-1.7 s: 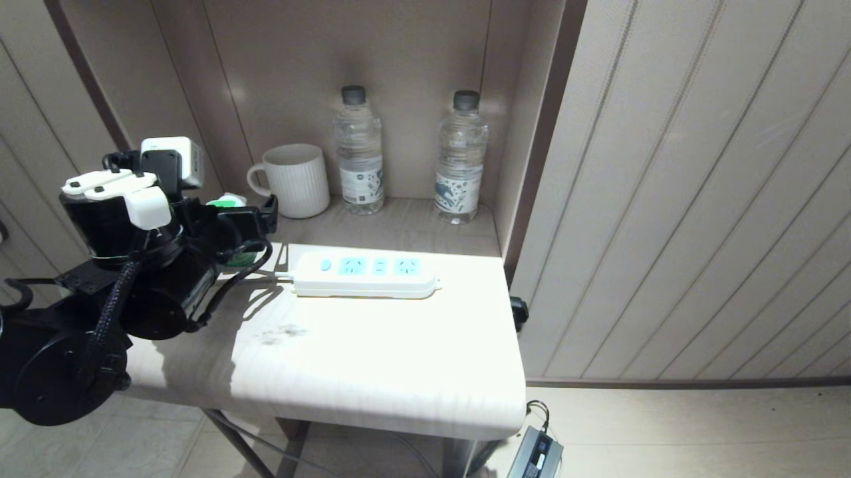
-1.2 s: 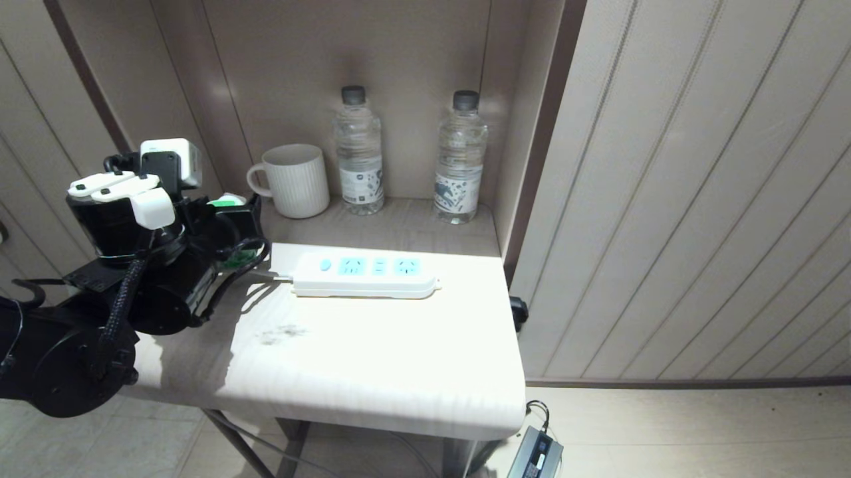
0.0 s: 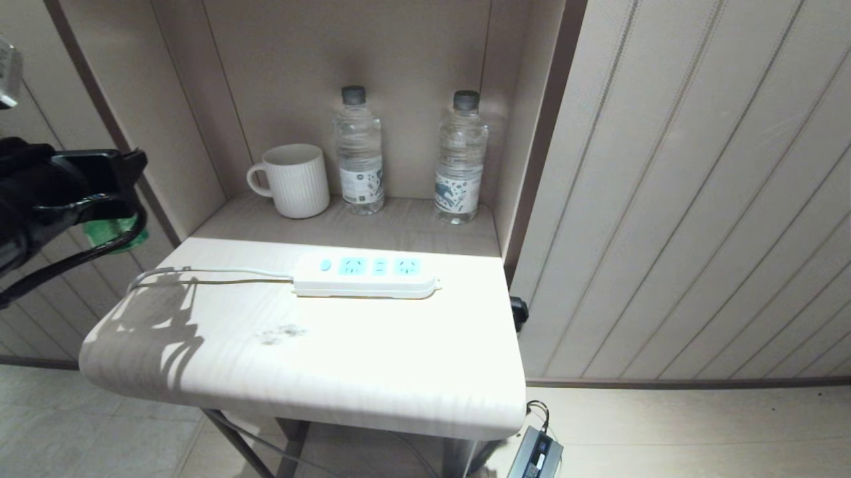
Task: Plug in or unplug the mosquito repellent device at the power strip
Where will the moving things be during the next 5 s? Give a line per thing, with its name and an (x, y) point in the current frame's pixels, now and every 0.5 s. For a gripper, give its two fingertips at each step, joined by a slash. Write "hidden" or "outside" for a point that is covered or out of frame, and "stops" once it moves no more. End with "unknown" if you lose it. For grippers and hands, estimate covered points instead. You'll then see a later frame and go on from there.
green mosquito repellent device: (106, 204) (22, 252) (96, 281) (179, 310) (215, 331) (242, 350) (274, 372) (328, 379) (342, 362) (354, 360) (360, 370)
robot's left gripper: (78, 154)/(143, 153) outside/(50, 177) (111, 252)/(177, 245) (191, 260)/(255, 253) (230, 290)/(291, 285) (244, 303)/(304, 300) (271, 330)/(326, 327) (327, 355)/(375, 351) (333, 350)/(373, 341) (344, 347)/(380, 339) (347, 354)/(382, 345)

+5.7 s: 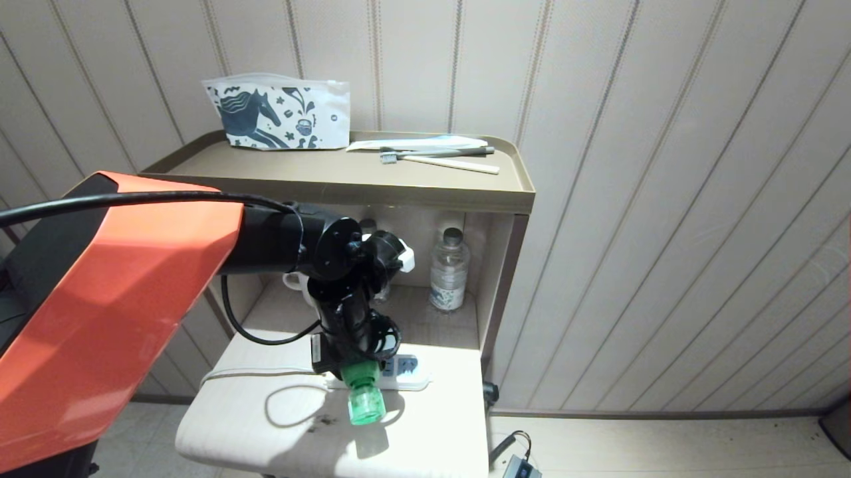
robot's left gripper: (348, 374)/(384, 365) (359, 356)/(393, 347) (357, 360)/(390, 351) (351, 361)/(384, 352) stops

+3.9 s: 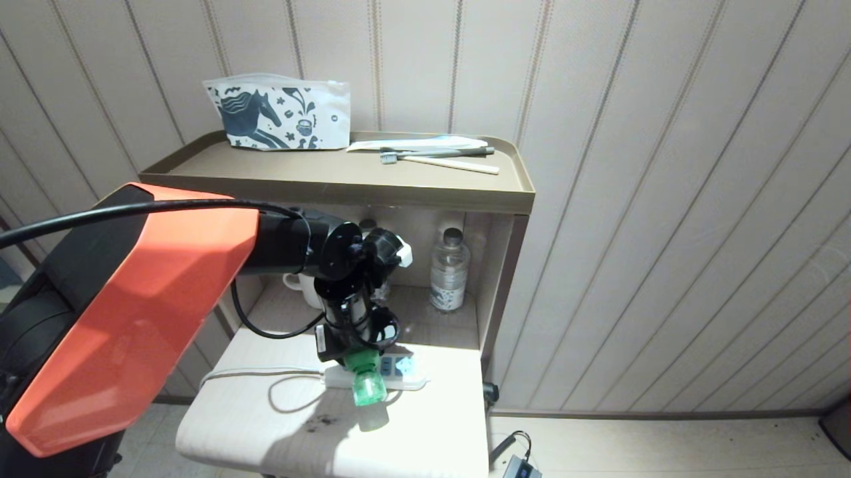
robot's left gripper: (350, 360)/(382, 351) (351, 363)/(384, 355) (351, 360)/(383, 351) (348, 367)/(380, 359) (346, 367)/(378, 359) (347, 368)/(378, 360) (345, 368)/(375, 361) (337, 366)/(384, 355) (337, 357)/(397, 345) (317, 385)/(390, 376) (268, 409)/(315, 406)

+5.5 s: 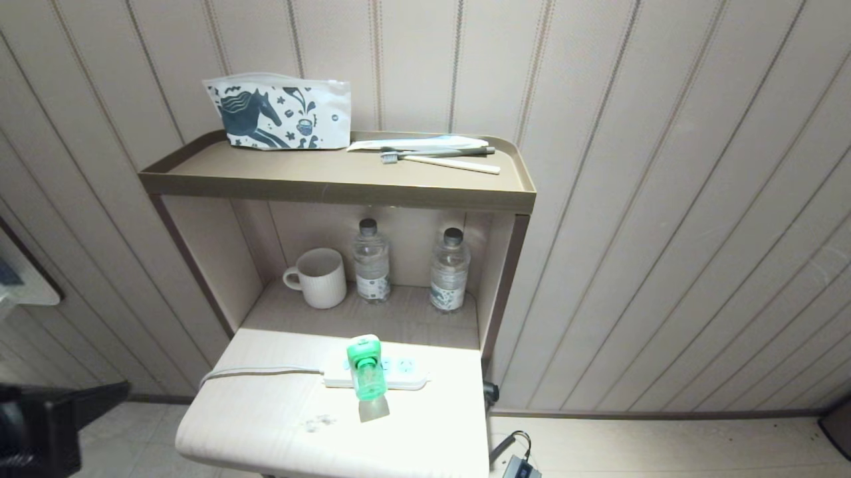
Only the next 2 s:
robot's left gripper: (127, 390)/(129, 390) outside outside stops

